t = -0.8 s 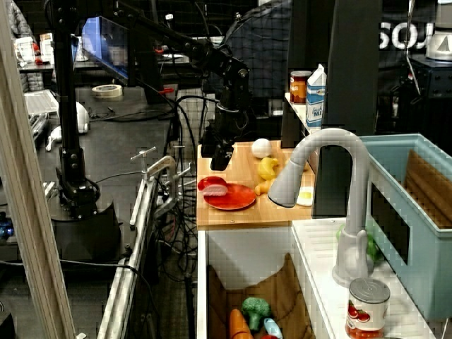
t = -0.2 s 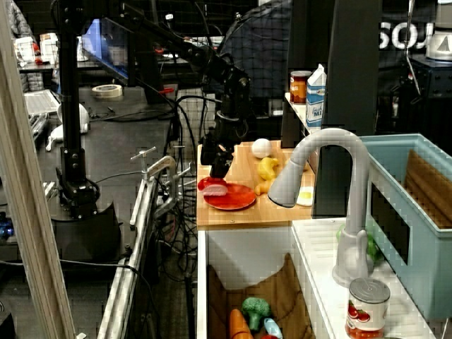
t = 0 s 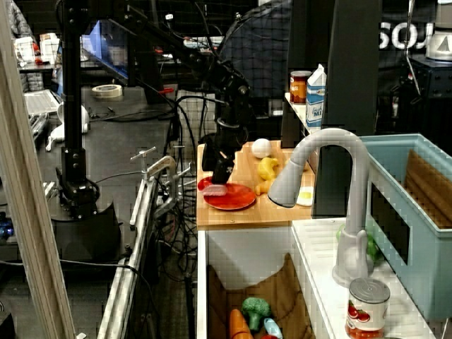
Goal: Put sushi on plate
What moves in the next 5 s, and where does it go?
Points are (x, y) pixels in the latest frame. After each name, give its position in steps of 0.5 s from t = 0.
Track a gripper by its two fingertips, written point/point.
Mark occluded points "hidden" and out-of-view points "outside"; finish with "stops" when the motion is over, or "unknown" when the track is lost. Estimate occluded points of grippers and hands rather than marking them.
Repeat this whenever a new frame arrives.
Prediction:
red and white toy sushi: (213, 186) (213, 186) (213, 186) (211, 185) (211, 180) (217, 152) (219, 144) (219, 151) (216, 162) (212, 173) (208, 184)
black robot gripper: (218, 184)/(208, 170) (216, 187)/(206, 173) (214, 191)/(205, 176) (210, 193)/(203, 177) (210, 188)/(204, 173) (216, 159)/(209, 144) (218, 151)/(211, 136) (218, 157)/(211, 143) (216, 168)/(208, 153) (213, 177)/(205, 163) (210, 187)/(202, 173)

